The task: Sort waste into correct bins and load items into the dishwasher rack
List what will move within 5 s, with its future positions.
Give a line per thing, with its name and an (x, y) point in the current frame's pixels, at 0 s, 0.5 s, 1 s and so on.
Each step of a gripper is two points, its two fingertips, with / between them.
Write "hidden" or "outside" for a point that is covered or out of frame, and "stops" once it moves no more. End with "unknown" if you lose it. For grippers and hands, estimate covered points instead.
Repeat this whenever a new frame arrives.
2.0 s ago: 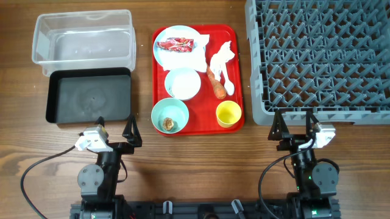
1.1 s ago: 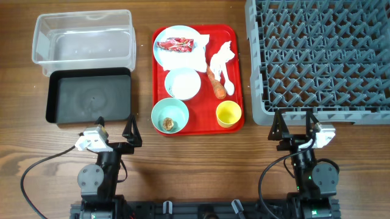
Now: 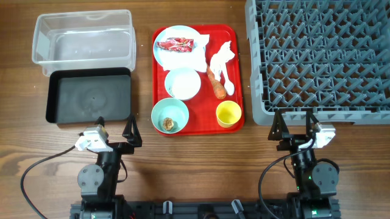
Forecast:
robot's left gripper: (103, 117)/(132, 115) (100, 117)/(129, 113) (99, 116)/(128, 112) (100, 114)/(129, 111) (83, 76)/(120, 72) outside (142, 33)/(169, 46) (181, 70)/(200, 77) (189, 89)/(203, 92) (193, 91)/(202, 94) (197, 93)/(197, 93)
robot's right gripper: (278, 111)/(307, 111) (278, 111)/(307, 111) (274, 112)/(301, 111) (265, 110)/(296, 99) (259, 76)/(290, 62) (253, 62)/(282, 51) (250, 64)/(277, 58) (250, 66)/(277, 61) stops

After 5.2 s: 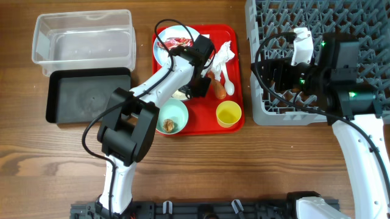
light blue bowl: (182, 83) (182, 82) (178, 80) (163, 82) (137, 85) (111, 88) (91, 91) (89, 86) (89, 87) (95, 87) (128, 83)
white rice: (182, 88) (182, 87) (178, 85) (162, 87) (132, 91) (104, 97) (84, 109) stops
robot's left gripper: (195, 92)/(199, 93) (199, 87)/(200, 87) (197, 84)/(197, 84) (182, 77)/(182, 77) (137, 76)/(137, 76) (116, 82)/(116, 82) (88, 85)/(88, 85) (83, 80)/(83, 80) (79, 81)/(79, 80) (87, 73)/(87, 73) (182, 72)/(182, 72)

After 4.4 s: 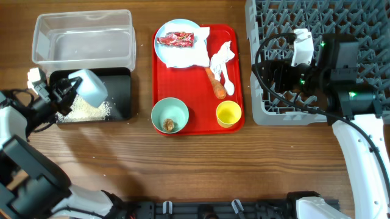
light blue bowl: (89, 88) (121, 84) (154, 80) (168, 80) stops
green bowl: (170, 116) (170, 116) (170, 116) (170, 116) (170, 116) (169, 116) (164, 112) (136, 102) (100, 90) (98, 84) (100, 86)
brown food scrap: (169, 125) (169, 125) (169, 125) (169, 125) (169, 125) (170, 126) (165, 122) (135, 110) (97, 102) hidden (102, 104)
red wrapper: (176, 40) (176, 40) (176, 40) (176, 40) (176, 40) (176, 40) (174, 46) (173, 54) stops
robot's left gripper: (82, 78)/(82, 78) (170, 68)/(170, 68) (188, 81)/(188, 81) (173, 82)/(198, 92) (170, 91)/(194, 95) (179, 115)/(190, 116) (184, 118)/(184, 118) (150, 91)/(150, 91) (109, 81)/(109, 81) (98, 77)/(98, 77) (96, 75)/(96, 75)
robot's right gripper: (253, 68)/(279, 64) (253, 68)/(279, 64) (253, 70)/(279, 66) (254, 71)/(281, 67) (254, 71)/(281, 68) (254, 72)/(281, 68) (254, 72)/(281, 69) (255, 73)/(282, 70) (255, 73)/(282, 70) (257, 72)/(285, 69) (257, 72)/(286, 69)

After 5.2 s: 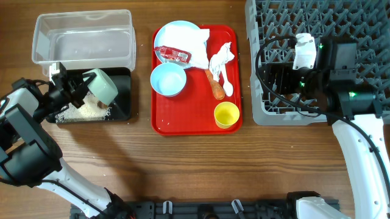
green bowl: (101, 86) (125, 86) (149, 86) (166, 105) (169, 109) stops
yellow cup: (227, 115) (227, 115) (227, 115) (227, 115) (227, 115) (227, 115) (227, 115) (226, 115) (218, 96) (207, 74) (200, 63)
brown food scrap: (102, 104) (104, 109) (106, 114) (106, 114) (106, 114) (106, 114) (106, 114) (106, 114) hidden hidden (107, 114)
robot's left gripper: (95, 74)/(95, 74) (96, 72)/(96, 72) (164, 85)/(164, 85) (188, 111)/(188, 111) (183, 111)/(194, 116) (186, 97)/(211, 105) (199, 100)/(218, 107) (213, 111)/(223, 116) (215, 103)/(215, 103) (187, 58)/(187, 58) (198, 65)/(198, 65)
robot's right gripper: (257, 72)/(286, 69) (257, 73)/(286, 70) (257, 73)/(286, 70) (257, 73)/(286, 70) (257, 73)/(286, 70) (257, 73)/(286, 70) (255, 76)/(283, 74) (255, 76)/(282, 74) (253, 76)/(279, 74) (231, 72)/(243, 54) (205, 80)/(206, 58)

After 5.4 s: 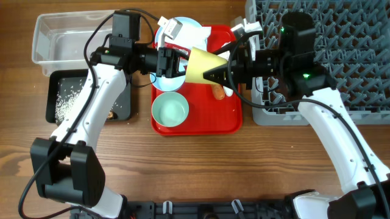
yellow cup: (206, 66) (241, 64) (276, 61) (284, 75) (285, 94) (278, 100) stops
robot's left gripper: (203, 67)/(202, 68) (201, 65)/(200, 66) (190, 65)/(195, 65) (170, 74)/(180, 72) (166, 74)/(177, 73) (164, 74)/(179, 73) (182, 59)/(199, 62) (197, 75)/(211, 77) (208, 82)/(227, 84) (214, 83)/(221, 83) (208, 87)/(215, 87)
robot's right gripper: (205, 75)/(205, 61) (224, 66)/(227, 56) (273, 58)/(287, 63) (289, 76)/(309, 81) (277, 88)/(296, 92) (269, 81)/(293, 86) (274, 62)/(301, 66) (274, 63)/(302, 67) (274, 66)/(302, 70) stops

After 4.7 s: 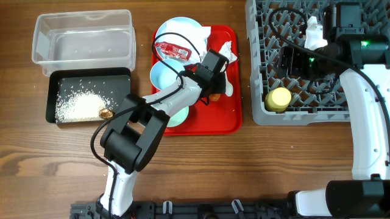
carrot: (213, 85) (205, 83) (150, 89) (101, 94) (97, 98) (106, 83) (106, 80) (107, 78) stops
crumpled white tissue: (223, 60) (218, 69) (213, 74) stops
robot's left gripper: (213, 83)/(220, 83) (206, 79)/(213, 79) (142, 88)/(150, 87) (96, 89)/(102, 87) (88, 102)/(97, 95) (81, 109)/(99, 95) (71, 83)/(96, 67) (175, 59)/(203, 63) (198, 68)/(221, 78) (203, 78)/(213, 84) (205, 86)/(205, 86)

